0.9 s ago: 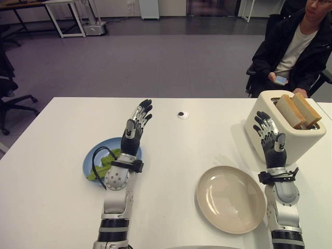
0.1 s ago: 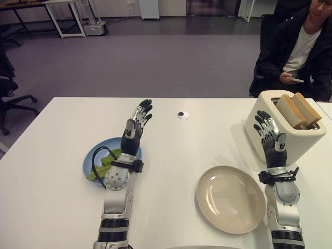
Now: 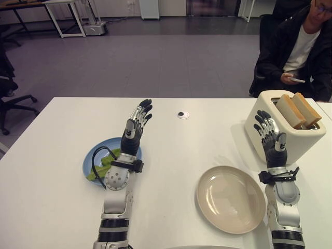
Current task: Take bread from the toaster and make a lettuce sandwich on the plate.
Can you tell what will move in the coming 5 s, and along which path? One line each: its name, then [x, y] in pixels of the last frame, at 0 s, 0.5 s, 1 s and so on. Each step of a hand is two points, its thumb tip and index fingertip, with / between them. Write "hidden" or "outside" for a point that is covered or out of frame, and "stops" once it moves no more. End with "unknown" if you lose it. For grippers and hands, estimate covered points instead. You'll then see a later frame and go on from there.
slice of white bread: [303, 116] [303, 116] [304, 115] [307, 109] [298, 119] [274, 152] [249, 185] [234, 205] stops
green lettuce leaf: [110, 164] [110, 164] [110, 164] [110, 164] [111, 164] [112, 164] [113, 163] [114, 162] [116, 159] [165, 174] [226, 192]
beige plate: [231, 200] [231, 200] [231, 200] [231, 200] [232, 201] [233, 203] [235, 206] stops
left robot hand: [130, 121]/[149, 101] [130, 121]/[149, 100] [129, 121]/[149, 99] [128, 121]/[147, 99] [127, 122]/[144, 100] [128, 124]/[137, 103] [128, 125]/[131, 105] [125, 134]/[124, 118] [115, 155]/[117, 145] [161, 177]/[166, 164] [220, 199]/[229, 182]
right robot hand: [283, 134]/[261, 111] [319, 111]/[315, 83] [312, 107]/[325, 106] [312, 107]/[323, 98] [304, 114]/[308, 102] [284, 133]/[277, 123] [265, 153]/[245, 144] [265, 149]/[232, 141] [296, 110]/[246, 102] [294, 109]/[270, 98] [285, 119]/[297, 104]
human hand on the left: [293, 76]/[298, 82] [296, 74]/[300, 80] [298, 74]/[301, 80] [302, 72]/[306, 79] [305, 71]/[309, 78] stops
human hand on the right: [316, 102]/[322, 105] [315, 98]/[320, 103] [314, 92]/[317, 99] [313, 81]/[311, 88] [310, 77]/[307, 84] [304, 83]/[304, 89] [299, 90]/[301, 94] [295, 93]/[299, 98] stops

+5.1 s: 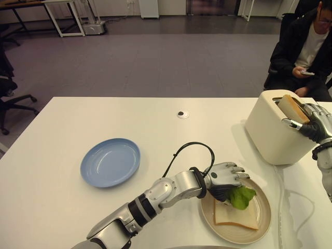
slice of white bread: [235, 207] [235, 207] [235, 207] [235, 207] [233, 205] [230, 198] [227, 195] [224, 192] [220, 180] [213, 157] [207, 133]
slice of white bread: [292, 117] [297, 91] [292, 95] [249, 192] [234, 194] [231, 188] [228, 185] [226, 182] [221, 171] [214, 148] [207, 125]
green lettuce leaf: [239, 196] [238, 194] [238, 193] [237, 192] [230, 189] [226, 182] [224, 179] [221, 176] [218, 166] [212, 144] [206, 123]
beige plate: [236, 207] [236, 207] [236, 207] [236, 208] [234, 208] [231, 201] [228, 197] [224, 194] [219, 182] [213, 157] [207, 133]
left robot hand: [231, 204]/[241, 185] [233, 183]/[242, 149] [234, 168]/[246, 120] [228, 192]/[253, 138] [210, 244]/[236, 220] [208, 242]/[229, 216] [202, 237]/[217, 220] [195, 232]/[205, 224] [181, 215]/[190, 208] [156, 178]/[170, 162] [130, 142]/[149, 115]
right robot hand: [283, 120]/[302, 105] [303, 91]/[314, 83] [305, 89]/[306, 84] [249, 178]/[233, 165] [237, 174]/[222, 161] [249, 143]/[223, 139] [246, 174]/[230, 176] [244, 205]/[238, 214] [249, 210]/[245, 217] [263, 176]/[250, 168] [277, 141]/[255, 120]
human hand on the left: [306, 70]/[310, 76] outside outside [306, 70]/[309, 76] [305, 70]/[309, 77] [304, 71]/[308, 78] [302, 70]/[306, 77] [300, 70]/[303, 76] stops
human hand on the right: [295, 93]/[299, 97] outside outside [295, 93]/[299, 97] [295, 93]/[299, 98] [295, 94]/[299, 99] [297, 97]/[301, 101] [299, 99]/[303, 102] [300, 100]/[305, 103] outside outside

